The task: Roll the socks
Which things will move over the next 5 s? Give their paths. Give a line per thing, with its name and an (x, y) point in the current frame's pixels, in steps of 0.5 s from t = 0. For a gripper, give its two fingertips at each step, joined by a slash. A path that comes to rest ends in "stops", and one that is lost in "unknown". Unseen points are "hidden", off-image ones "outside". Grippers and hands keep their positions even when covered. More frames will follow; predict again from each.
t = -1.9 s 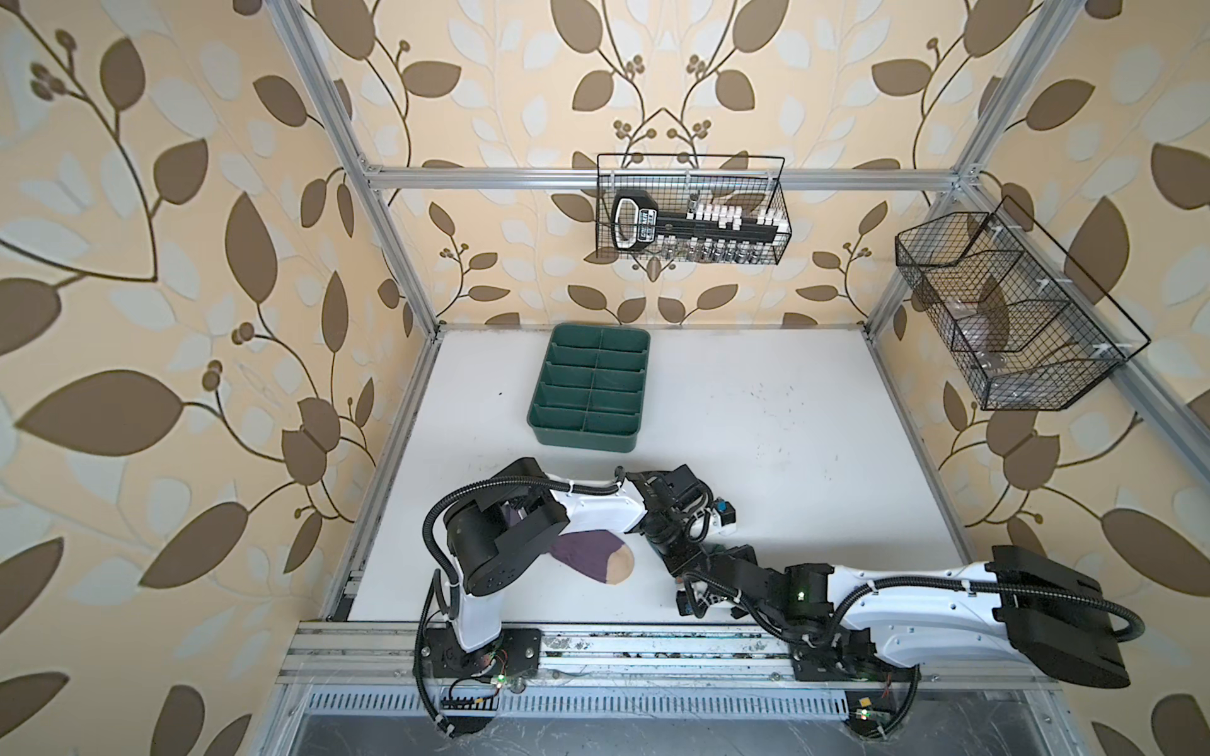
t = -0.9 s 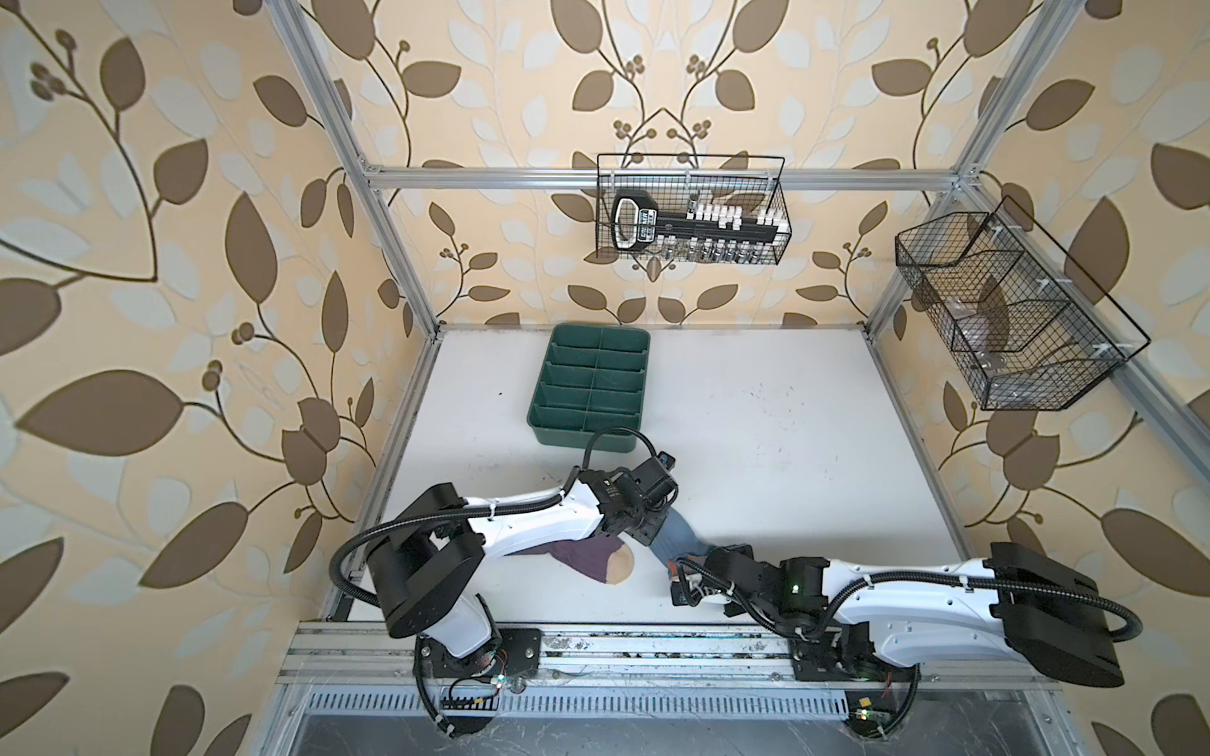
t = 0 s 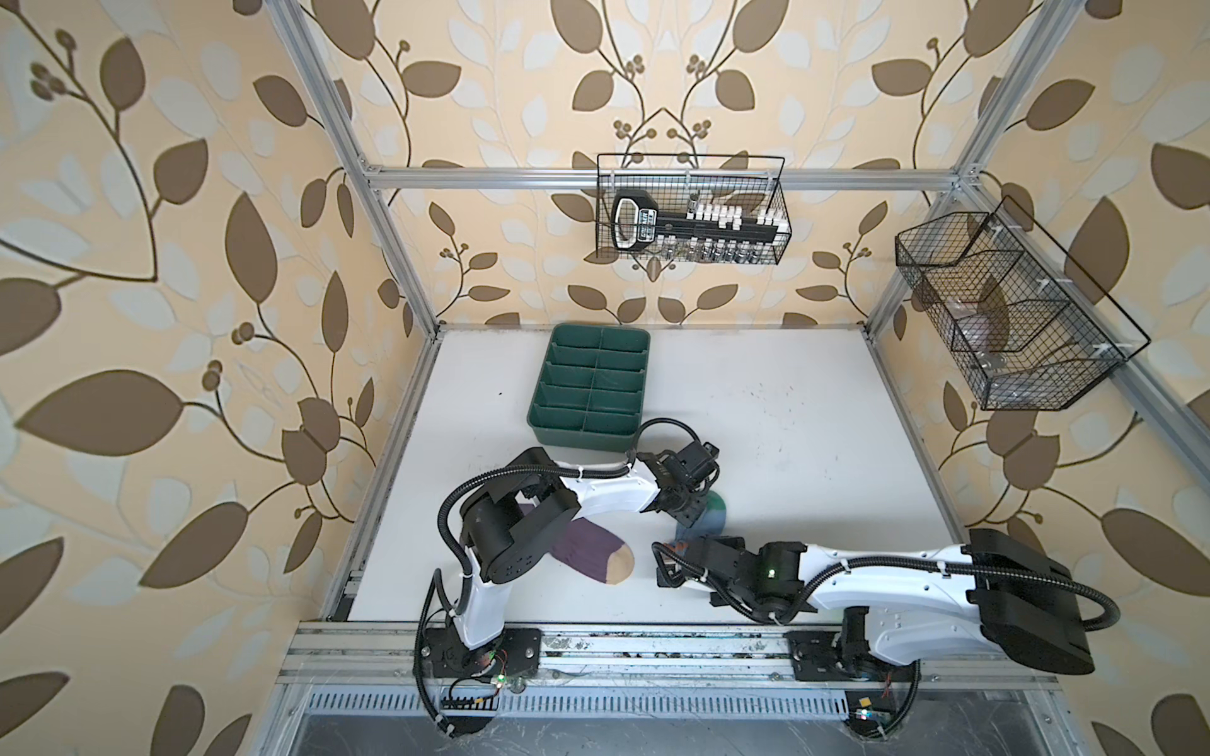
blue and green sock: (696, 524) (690, 522) (687, 528) (685, 543) (680, 548) (685, 542) hidden (684, 514) (688, 512) (703, 526) (701, 521)
robot's left gripper: (681, 498)/(695, 509) (675, 496)/(691, 510) (661, 462)/(683, 482) (552, 412)/(591, 453) (616, 506)/(623, 553) (650, 532)/(648, 567) (656, 525)/(657, 543) (660, 526)/(660, 534) (680, 535)/(681, 543) (685, 535)/(689, 541) (688, 535)/(691, 540)
robot's right gripper: (707, 561)/(707, 557) (706, 573)/(706, 569) (706, 572)/(706, 568) (705, 571)/(705, 568) (685, 554)/(685, 551) (683, 548)/(683, 545) (682, 547)/(682, 541) (688, 532)/(690, 507) (789, 401)/(817, 390) (743, 517)/(750, 489) (703, 553)/(699, 528)

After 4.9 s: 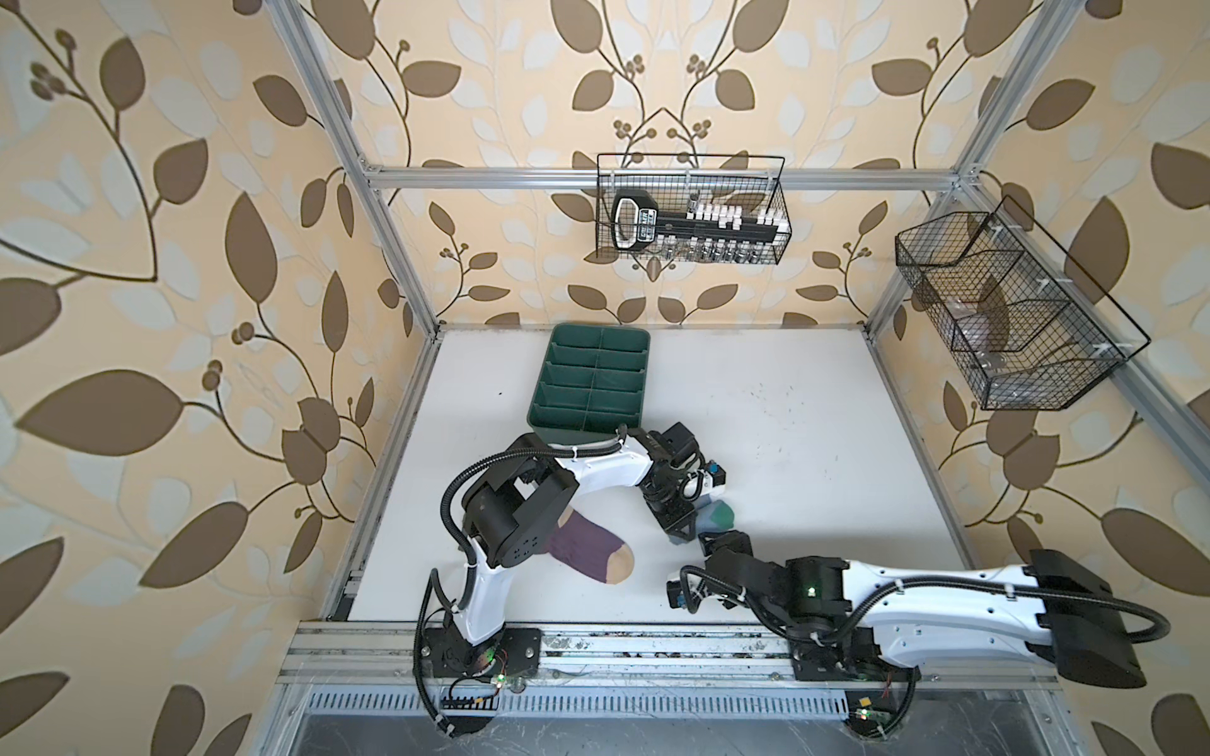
robot's right gripper: (708, 560)/(702, 535) (699, 541)/(697, 529) (699, 540)/(698, 538) (709, 548)/(708, 535) (705, 550)/(705, 508) (689, 528)/(690, 502) (689, 531)/(692, 499) (692, 534)/(693, 502) (705, 540)/(704, 513) (705, 532)/(704, 525) (713, 552)/(712, 544)

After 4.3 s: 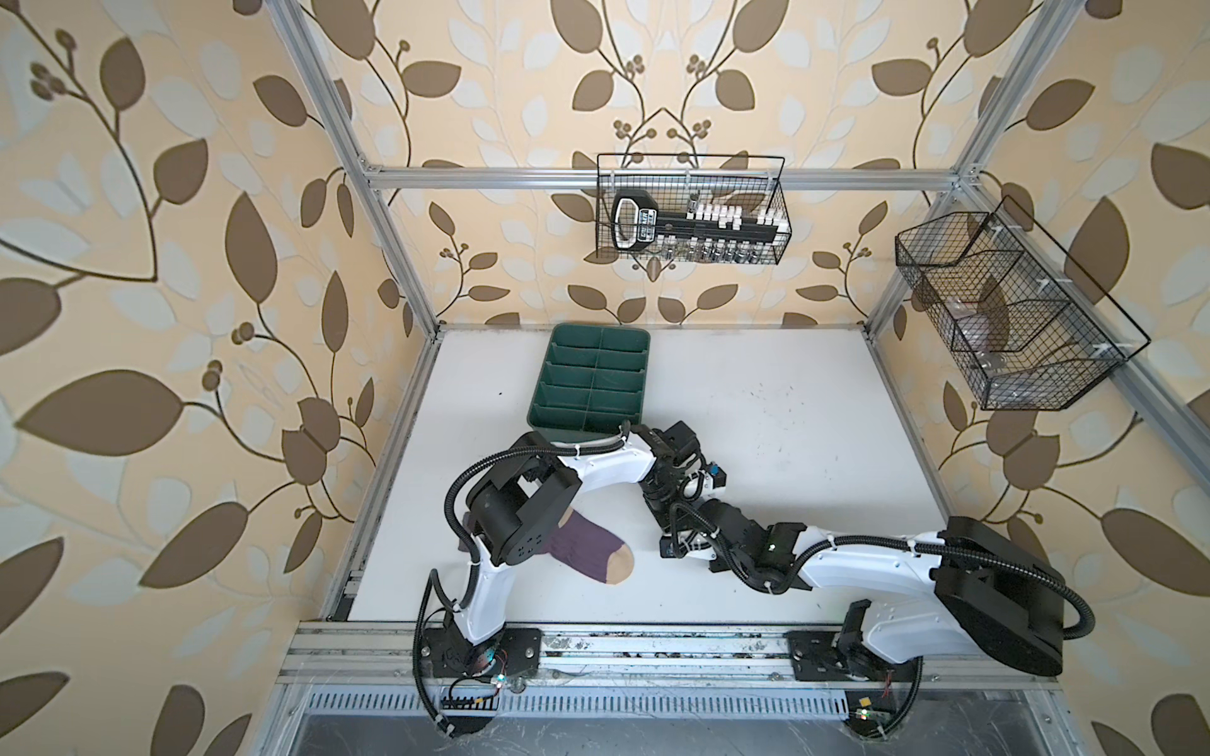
robot's left gripper: (686, 537)/(689, 541) (682, 533)/(691, 546) (655, 488)/(667, 505) (589, 464)/(607, 492) (646, 534)/(651, 565) (669, 537)/(673, 564) (676, 544)/(677, 553) (679, 545)/(680, 550) (677, 551)/(678, 555) (676, 544)/(678, 547) (672, 535)/(675, 538)
robot's right gripper: (705, 532)/(704, 520) (706, 544)/(705, 536) (719, 563)/(718, 555) (704, 564)/(704, 558) (695, 555)/(695, 549) (694, 553)/(694, 548) (694, 552)/(694, 547) (694, 553)/(696, 508) (776, 421)/(826, 411) (744, 449)/(779, 424) (711, 564)/(709, 521)

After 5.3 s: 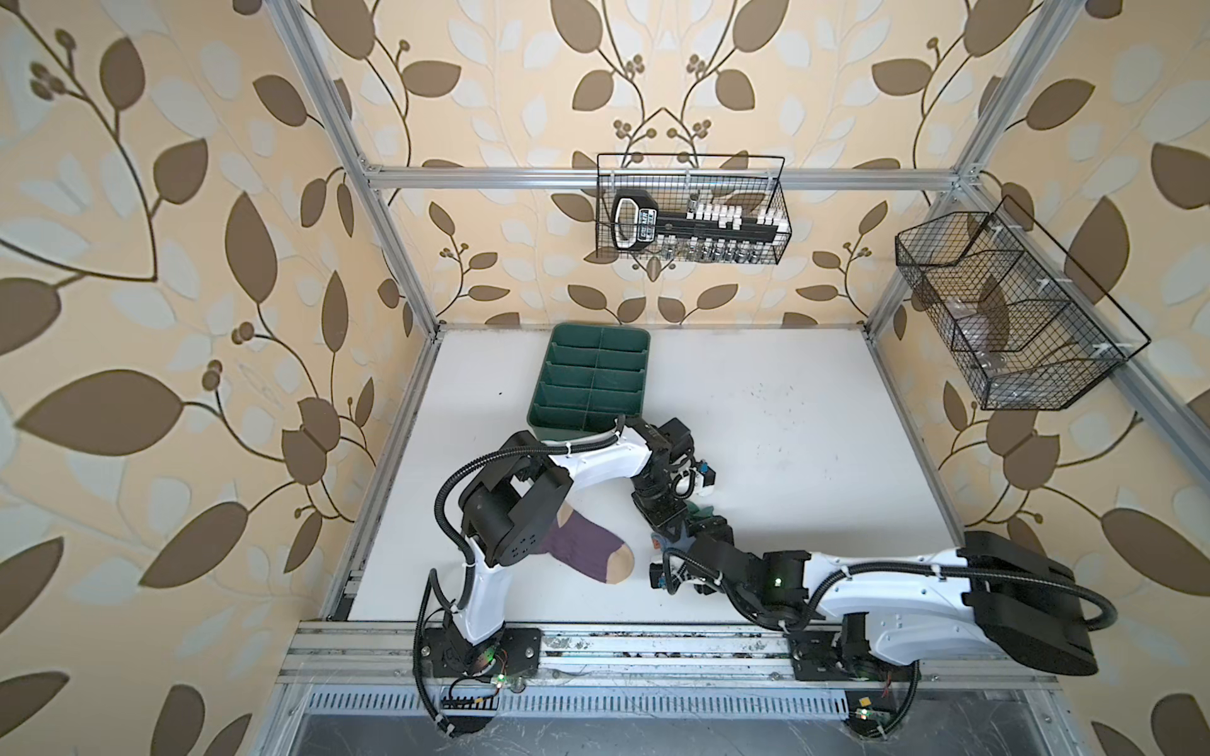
blue and green sock: (684, 529) (681, 527) hidden (681, 555) (680, 550) (678, 547) (677, 544) hidden hidden (683, 510) (675, 508)
robot's left gripper: (672, 535)/(674, 538) (668, 531)/(673, 537) (634, 453)/(651, 472) (518, 391)/(574, 428) (604, 470)/(622, 525) (655, 525)/(652, 569) (669, 541)/(669, 545) (673, 540)/(673, 546) (673, 529)/(675, 535) (665, 516)/(669, 521) (661, 517)/(665, 521)
robot's right gripper: (692, 554)/(688, 518) (685, 534)/(685, 531) (686, 558)/(686, 553) (688, 565)/(688, 559) (687, 559)/(688, 555) (687, 558)/(687, 554) (687, 556)/(687, 552) (697, 542)/(699, 525) (774, 415)/(794, 404) (758, 449)/(776, 437) (693, 563)/(693, 527)

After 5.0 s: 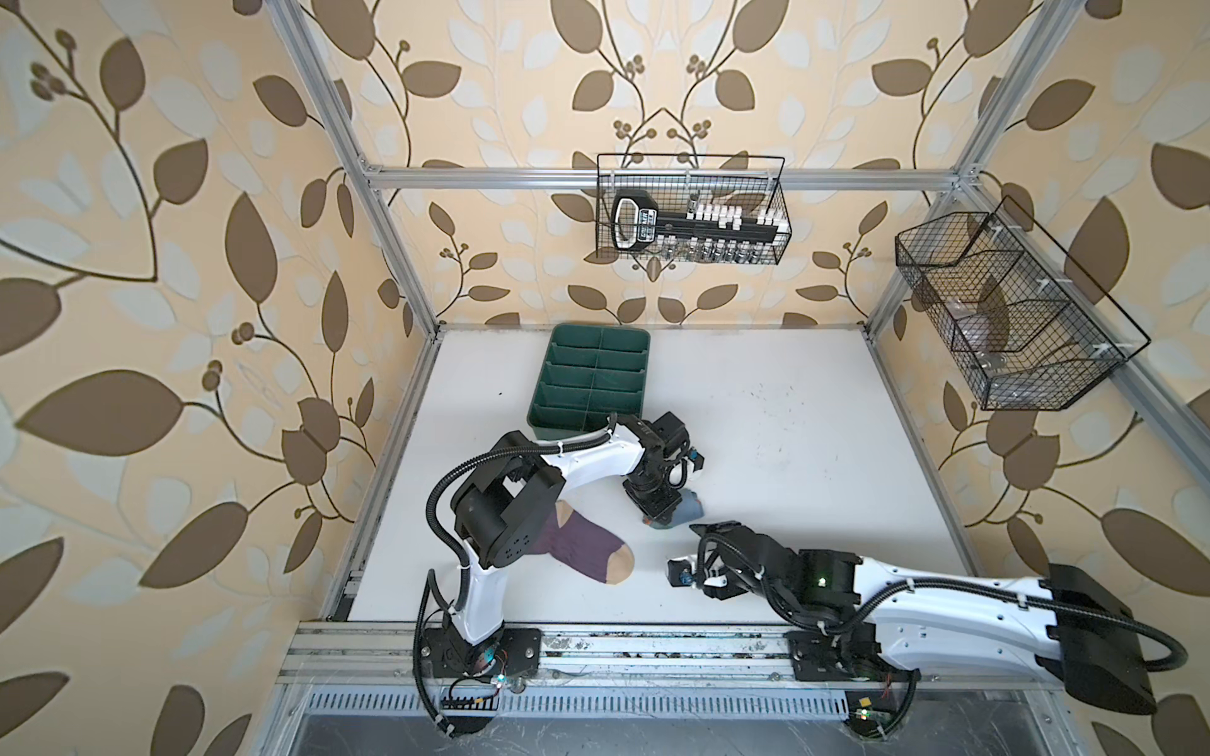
blue and green sock: (675, 508) (671, 507) (666, 503) hidden (669, 474) (627, 399) (588, 356) (608, 348) (625, 363) (669, 376) (677, 372)
green divided tray: (590, 386) (590, 386) (590, 386) (590, 386) (590, 386) (590, 386) (590, 386) (590, 386) (596, 388) (630, 397) (643, 401)
robot's left gripper: (661, 517)/(665, 521) (662, 519)/(665, 523) (656, 519)/(659, 523) (634, 491)/(659, 514) (512, 416)/(564, 430) (454, 425)/(515, 424) (448, 430)/(512, 431) (451, 432)/(515, 434) (505, 439)/(557, 452) (522, 442)/(571, 458) (528, 441)/(578, 458)
robot's right gripper: (693, 563)/(693, 527) (678, 529)/(677, 499) (670, 511)/(670, 509) (671, 519)/(671, 514) (686, 508)/(687, 504) (646, 399)/(648, 394) (599, 360)/(601, 356) (619, 344)/(620, 340) (629, 366)/(629, 362) (677, 384)/(677, 380) (692, 382)/(694, 379)

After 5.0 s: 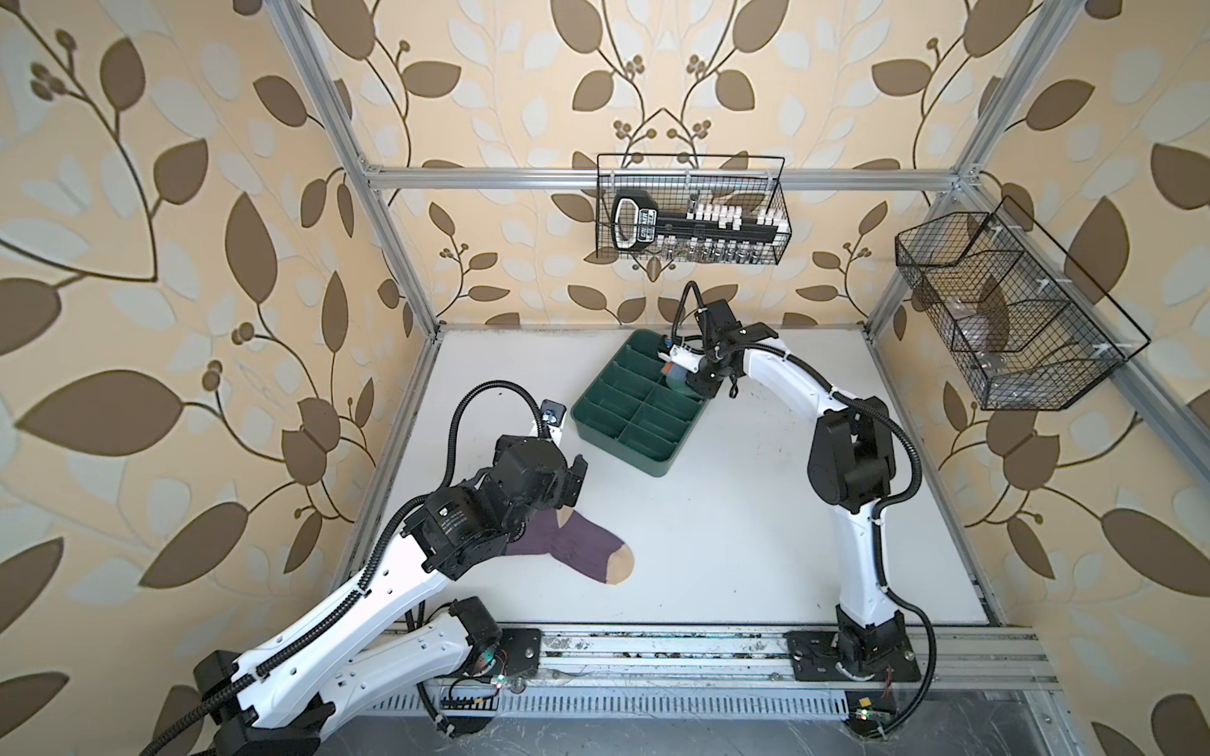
blue and green sock: (677, 372) (675, 376) (681, 389) (683, 392) (687, 394) (688, 397) (688, 397) (688, 397) (688, 397) (688, 397) (722, 402)
green divided tray: (643, 401) (643, 401) (649, 405) (651, 406) (652, 406) (652, 406) (652, 406) (652, 406) (652, 406) (652, 406) (697, 422)
robot's left gripper: (528, 441)/(578, 458) (526, 445)/(576, 462) (528, 446)/(578, 464) (535, 450)/(583, 468) (536, 451)/(584, 469) (532, 449)/(584, 469) (548, 416)/(604, 426) (563, 395)/(611, 392) (596, 374)/(630, 377) (602, 379)/(611, 381) (615, 389)/(617, 389)
robot's right gripper: (692, 382)/(694, 379) (690, 384)/(692, 381) (691, 404)/(692, 400) (689, 406)/(692, 397) (685, 405)/(692, 382) (684, 355)/(700, 331) (727, 392)/(763, 383) (771, 435)/(793, 432) (720, 468)/(752, 461) (705, 470)/(739, 455) (715, 462)/(752, 452)

